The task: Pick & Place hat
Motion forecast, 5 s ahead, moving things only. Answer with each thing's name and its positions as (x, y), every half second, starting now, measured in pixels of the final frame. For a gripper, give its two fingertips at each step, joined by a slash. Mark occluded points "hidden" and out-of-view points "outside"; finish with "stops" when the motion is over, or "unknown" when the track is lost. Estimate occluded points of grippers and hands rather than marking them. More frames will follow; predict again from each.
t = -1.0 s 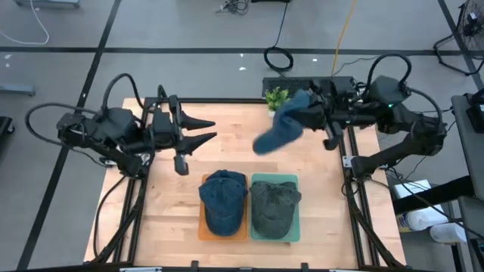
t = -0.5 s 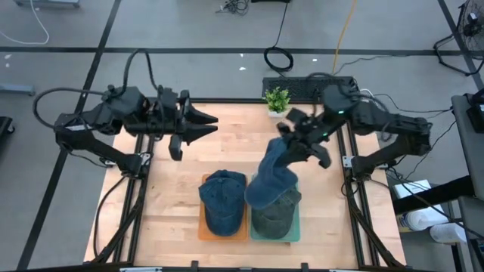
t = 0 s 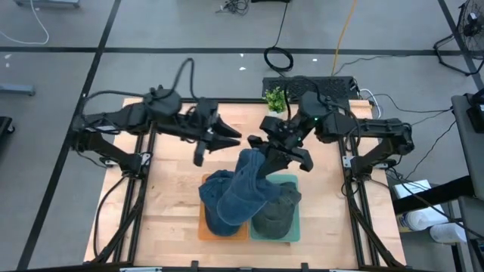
blue baseball cap: (247, 189) (252, 192) (257, 195) (259, 199) (245, 190) (218, 186) (216, 191) (223, 199) (223, 206) (225, 211) (226, 212)
robot's left gripper: (240, 136)/(239, 143) (247, 154)/(244, 161) (251, 157)/(249, 164) (253, 173)/(252, 174) (230, 177)/(229, 177) (210, 175)/(210, 175) (208, 180)/(208, 180) (212, 194)/(212, 194) (216, 202)/(216, 202) (220, 212)/(220, 212) (217, 206)/(217, 206)
robot's right gripper: (255, 177)/(255, 177) (258, 181)/(258, 181) (258, 181)/(258, 181) (262, 184)/(262, 184) (274, 179)/(269, 178) (270, 112)/(256, 107) (286, 70)/(275, 61) stops

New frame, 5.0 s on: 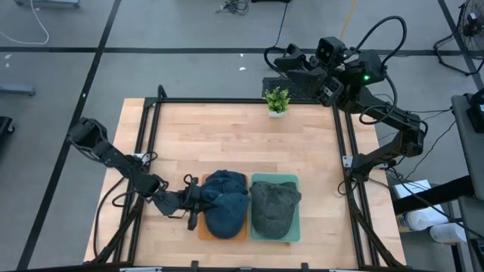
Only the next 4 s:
robot's left gripper: (217, 206)/(217, 206) (214, 200)/(214, 200) (216, 194)/(217, 200) (194, 147)/(192, 162) (170, 131)/(166, 152) (171, 137)/(168, 158) (175, 145)/(172, 164) (185, 155)/(183, 172) (187, 169)/(180, 189)
robot's right gripper: (287, 71)/(276, 61) (286, 71)/(275, 61) (286, 71)/(275, 62) (294, 105)/(280, 93) (302, 124)/(294, 113) (313, 168)/(308, 157) (315, 178)/(310, 166) (312, 179)/(308, 168) (302, 176)/(301, 166)

